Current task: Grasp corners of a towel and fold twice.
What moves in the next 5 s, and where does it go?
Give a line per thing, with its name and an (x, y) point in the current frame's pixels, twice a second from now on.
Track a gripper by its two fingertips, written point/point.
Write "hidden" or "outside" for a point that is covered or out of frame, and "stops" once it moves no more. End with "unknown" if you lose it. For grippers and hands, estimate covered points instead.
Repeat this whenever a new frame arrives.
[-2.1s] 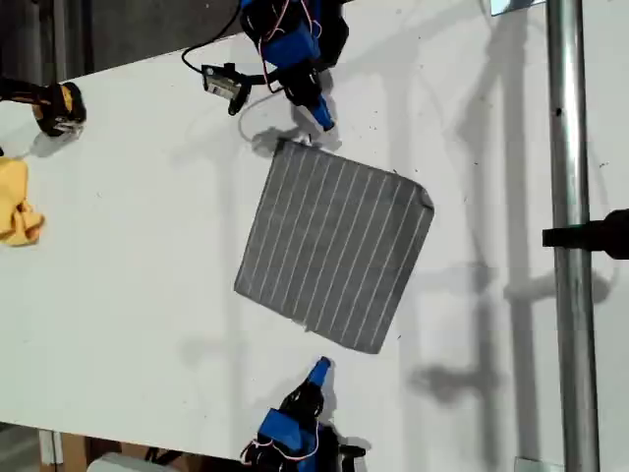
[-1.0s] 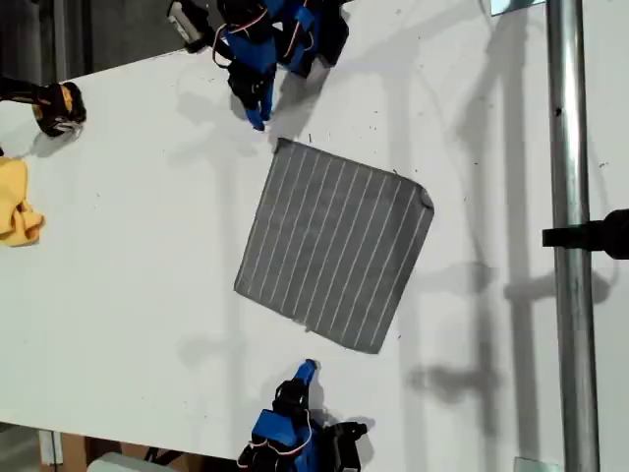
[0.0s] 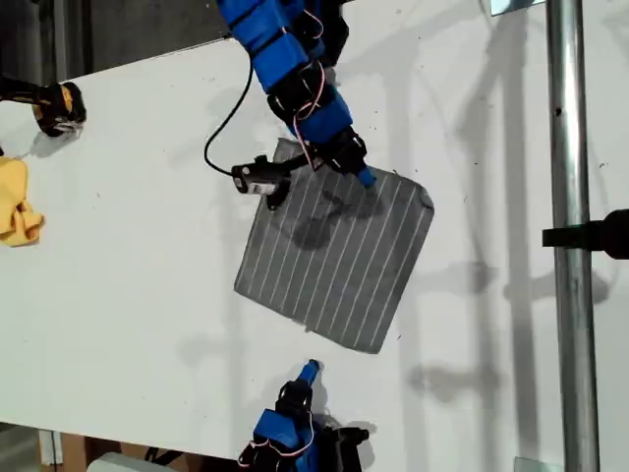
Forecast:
robot's left gripper: (315, 364)/(315, 363) (314, 363)/(314, 363) (314, 363)/(314, 363) (313, 363)/(313, 362) (312, 363)/(312, 362) (312, 363)/(312, 362) (312, 363)/(312, 362) (311, 363)/(311, 362) (317, 360)/(317, 360) (350, 336)/(351, 336) (362, 340)/(380, 330)
robot's right gripper: (369, 185)/(369, 185) (404, 193)/(389, 177) (387, 180)/(371, 153) (409, 184)/(395, 158) (418, 187)/(404, 162) (415, 199)/(401, 175) (412, 196)/(408, 190) (409, 194)/(409, 193) stops

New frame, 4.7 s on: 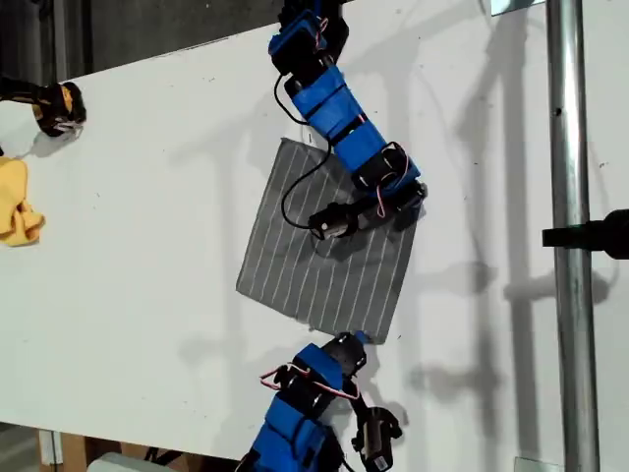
gray striped towel: (331, 243) (331, 243) (331, 243) (331, 243) (329, 243) (332, 246) (341, 249) (330, 246) (316, 243) (291, 237) (295, 237)
robot's left gripper: (361, 333)/(362, 332) (361, 342)/(383, 330) (361, 345)/(388, 333) (358, 337)/(383, 324) (352, 341)/(364, 332) (357, 340)/(359, 338) (376, 341)/(377, 340) (337, 333)/(338, 332) (279, 307)/(280, 306) (252, 300)/(253, 299) (264, 301)/(265, 300)
robot's right gripper: (408, 198)/(408, 197) (408, 198)/(408, 197) (408, 198)/(408, 198) (408, 198)/(408, 198) (408, 197)/(408, 196) (405, 198)/(404, 197) (427, 190)/(427, 190) (375, 192)/(374, 192) (314, 175)/(314, 174) (271, 170)/(271, 169) (292, 166)/(292, 166)

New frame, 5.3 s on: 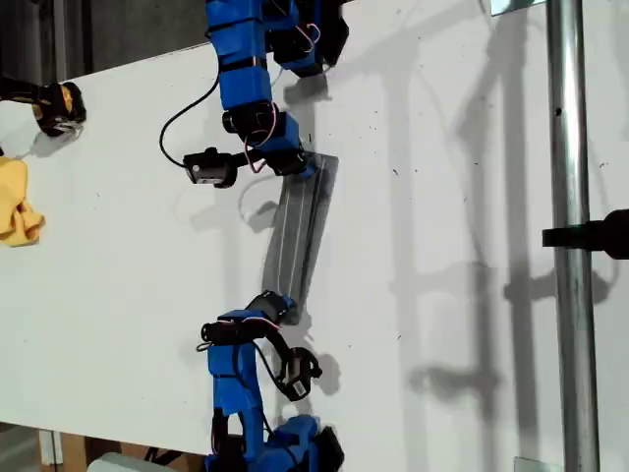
gray striped towel: (298, 237) (299, 238) (297, 239) (299, 240) (300, 241) (300, 241) (300, 241) (300, 242) (299, 247) (306, 225) (307, 183)
robot's left gripper: (286, 306)/(287, 305) (289, 312)/(290, 311) (282, 315)/(288, 310) (271, 337)/(285, 320) (299, 358)/(305, 345) (308, 357)/(310, 351) (311, 357)/(312, 352) (312, 358)/(314, 352) stops
robot's right gripper: (309, 165)/(309, 165) (321, 166)/(321, 165) (316, 152)/(310, 132) (293, 140)/(288, 110) (313, 109)/(317, 76) (330, 117)/(340, 77) (313, 151)/(323, 112) (311, 174)/(319, 138) (307, 195)/(310, 188) (311, 164)/(311, 163) (292, 147)/(292, 146)

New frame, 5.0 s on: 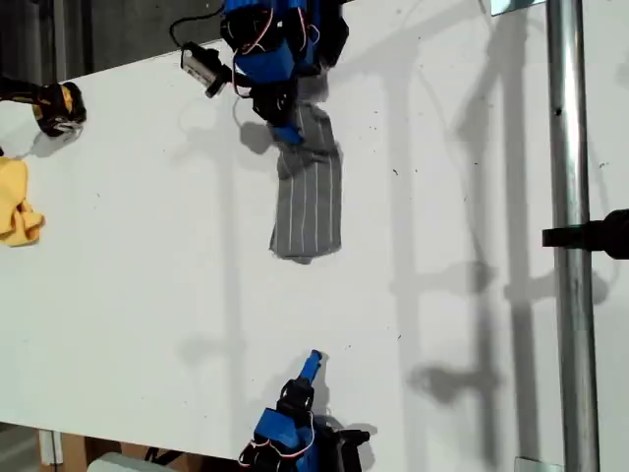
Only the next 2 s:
gray striped towel: (307, 183) (301, 219) (304, 227) (304, 233) (304, 233)
robot's right gripper: (292, 147)/(292, 146) (276, 217)/(276, 216) (287, 244)/(291, 232) (260, 227)/(267, 213) (284, 143)/(285, 142)

